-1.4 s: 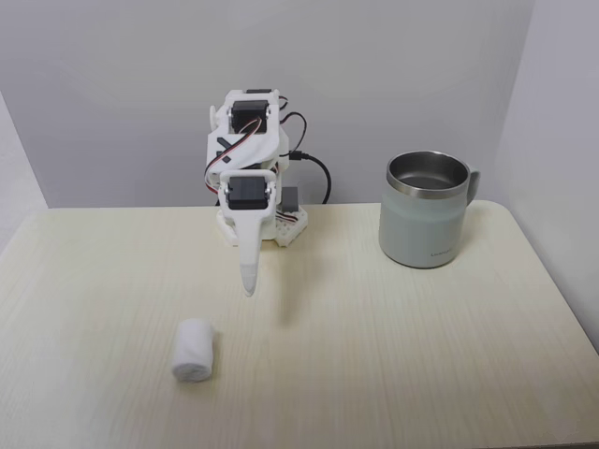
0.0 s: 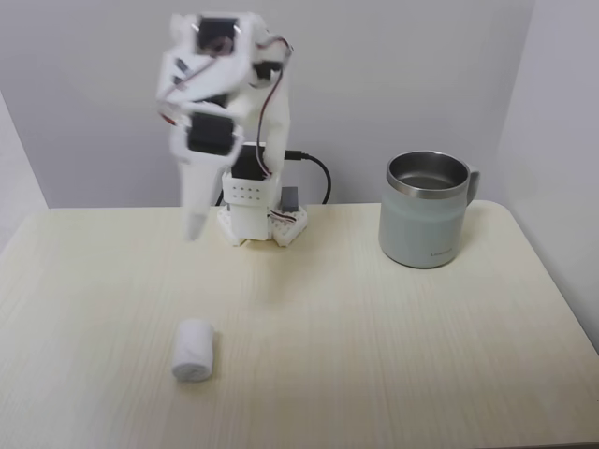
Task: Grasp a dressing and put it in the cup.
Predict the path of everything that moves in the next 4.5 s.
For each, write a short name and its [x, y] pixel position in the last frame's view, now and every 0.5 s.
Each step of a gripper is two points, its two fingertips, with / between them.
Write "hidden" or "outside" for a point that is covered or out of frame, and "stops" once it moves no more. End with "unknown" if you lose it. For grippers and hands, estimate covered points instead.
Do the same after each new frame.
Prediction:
white rolled dressing: [193, 350] [193, 350] [193, 350] [190, 352] [183, 353] [191, 316] [259, 235] [341, 181] [407, 160] [446, 148]
white robot gripper: [192, 237]/[191, 240] [159, 251]/[197, 264] [163, 311]/[205, 323] [171, 342]/[217, 356] [169, 348]/[203, 363] [176, 313]/[211, 326] [242, 240]/[279, 246] [323, 192]/[359, 193] [390, 173]/[422, 170] [430, 162]/[461, 157]

